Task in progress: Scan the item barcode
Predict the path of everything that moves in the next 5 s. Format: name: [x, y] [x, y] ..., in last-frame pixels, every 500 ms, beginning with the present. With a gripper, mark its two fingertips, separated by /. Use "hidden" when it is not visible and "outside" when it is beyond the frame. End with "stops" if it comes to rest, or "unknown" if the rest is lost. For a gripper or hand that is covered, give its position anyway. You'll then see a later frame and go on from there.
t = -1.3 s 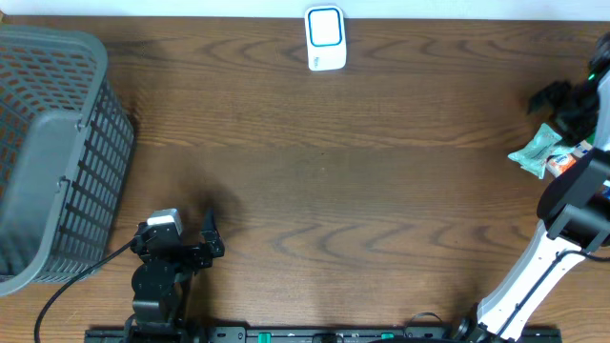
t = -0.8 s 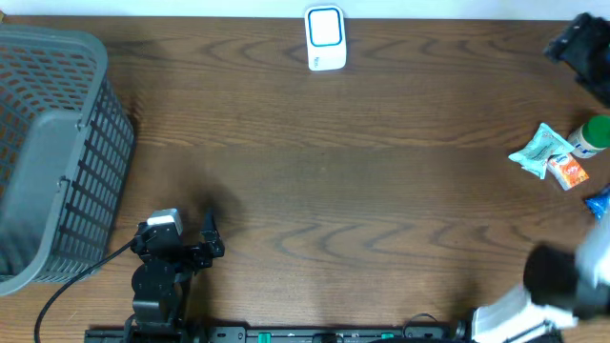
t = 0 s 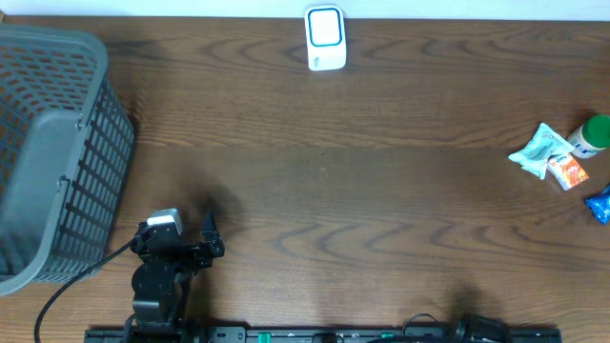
robot's left gripper: [161, 217]/[209, 211] [161, 217]/[209, 211] [161, 217]/[209, 211] [161, 217]/[209, 211] [161, 217]/[209, 211] [161, 217]/[209, 211] [161, 217]/[209, 211] [161, 217]/[209, 211] [160, 216]/[208, 210] [155, 205]/[205, 200] [154, 197]/[206, 194]
robot's right gripper: outside outside outside [520, 192]/[590, 194] [480, 177]/[538, 181] [465, 181]/[518, 186] [459, 190]/[511, 197] stops

